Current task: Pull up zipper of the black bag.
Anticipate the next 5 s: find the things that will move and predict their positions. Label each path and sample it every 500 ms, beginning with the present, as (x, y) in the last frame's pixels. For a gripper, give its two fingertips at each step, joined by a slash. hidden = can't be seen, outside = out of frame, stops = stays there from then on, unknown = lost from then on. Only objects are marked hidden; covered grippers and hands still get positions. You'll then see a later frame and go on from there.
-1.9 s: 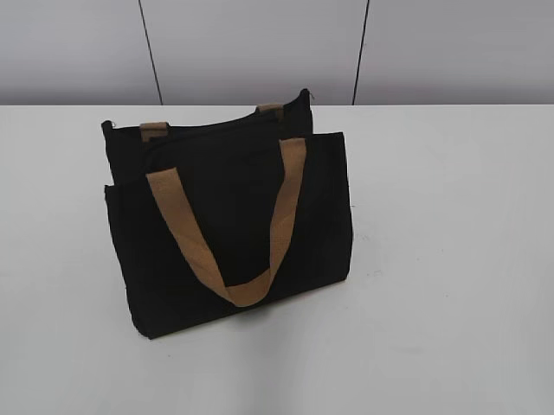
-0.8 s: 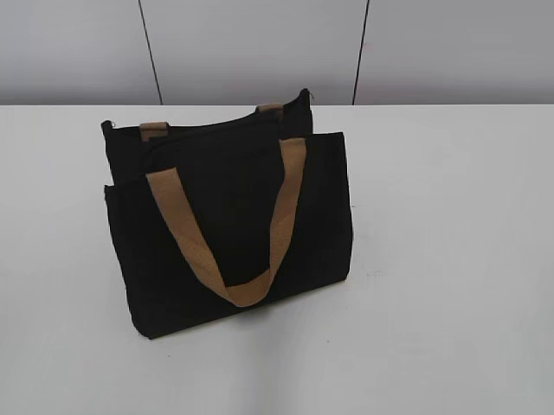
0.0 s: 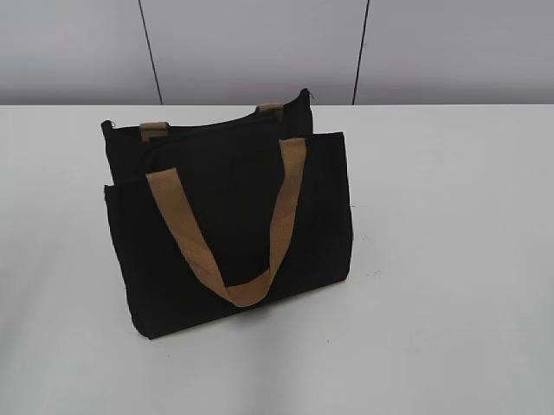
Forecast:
robot's left gripper: outside outside outside outside/(3, 182) (48, 229)/(71, 233) (93, 253)/(118, 263) (112, 252)/(136, 265) (122, 236)/(145, 249) (133, 247)/(156, 261) (139, 252)/(154, 261) (142, 254)/(157, 264)

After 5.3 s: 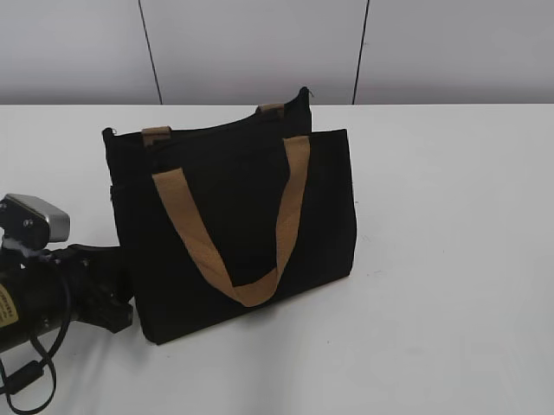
metal zipper pull with ring: hidden hidden hidden (80, 182) (72, 154) (90, 156) (107, 160) (112, 153) (119, 153) stops
robot's left gripper: (141, 254)/(158, 265) (144, 256)/(157, 265) (148, 258)/(148, 258) (109, 226)/(109, 226) (63, 197)/(64, 197) (25, 158)/(25, 158) (21, 158)/(21, 158) (44, 136)/(45, 136) (48, 139)/(49, 140) stops
robot's right gripper: outside outside outside outside outside outside outside outside outside (506, 308)/(523, 272) (323, 184)/(337, 156)

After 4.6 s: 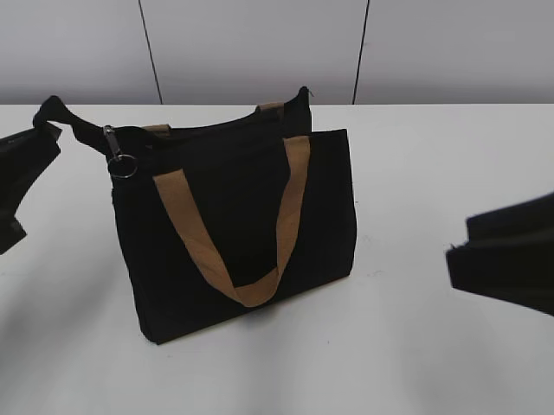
robot's left gripper: (49, 140)/(49, 140) (49, 142)/(50, 142) (49, 142)/(50, 142) (51, 146)/(51, 146) (51, 148)/(52, 148) (51, 148)/(52, 148) (51, 148)/(52, 148) (51, 148)/(52, 148) (52, 148)/(53, 148) (53, 151)/(53, 151) (57, 166)/(57, 166)
robot's right gripper: (470, 282)/(484, 248) (283, 174)/(297, 147) (153, 182)/(170, 155) (123, 175)/(141, 151) (104, 192)/(123, 168) (107, 185)/(120, 170) (113, 175)/(131, 167) (104, 173)/(123, 166) (106, 171)/(121, 166) (114, 169)/(114, 169) (114, 150)/(114, 150)

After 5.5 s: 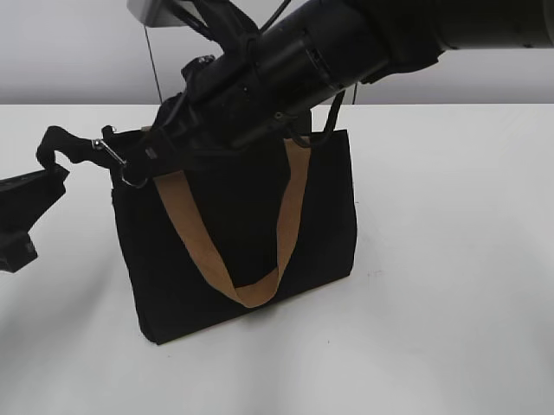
metal zipper pull with ring: (121, 163) (151, 145) (157, 143) (157, 141) (160, 141) (161, 135) (177, 132) (210, 131) (267, 113) (304, 104) (292, 124)
robot's left gripper: (57, 180)/(58, 180) (54, 192)/(54, 192) (53, 192)/(54, 192) (39, 184)/(40, 184) (38, 183)/(38, 183) (32, 120)/(33, 120) (4, 94)/(4, 94) (2, 104)/(2, 104) (3, 106)/(3, 106) (3, 108)/(3, 108) outside/(25, 159)
robot's right gripper: (135, 162)/(135, 162) (166, 135)/(166, 135) (180, 129)/(180, 129) (181, 125)/(181, 125) (184, 127)/(184, 127) (185, 127)/(185, 127) (187, 124)/(187, 124) (215, 135)/(215, 135) (284, 112)/(284, 112) (329, 92)/(329, 92) (316, 94)/(333, 91)

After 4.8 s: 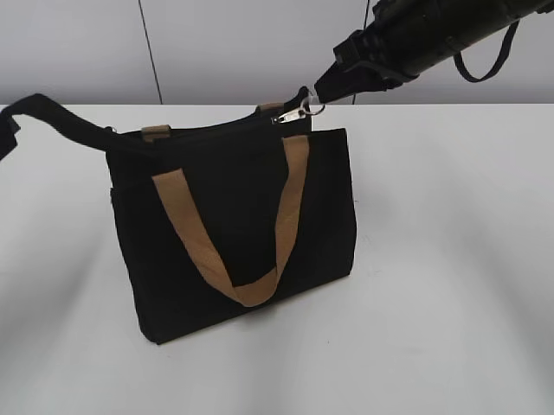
metal zipper pull with ring: (300, 111) (290, 127) stops
robot's left gripper: (8, 132)/(10, 132) outside/(28, 158) outside outside outside outside outside outside outside outside outside
robot's right gripper: (322, 96)/(325, 96) (326, 102)/(349, 96) (391, 163)/(416, 148) (525, 219)/outside outside outside outside outside outside outside outside

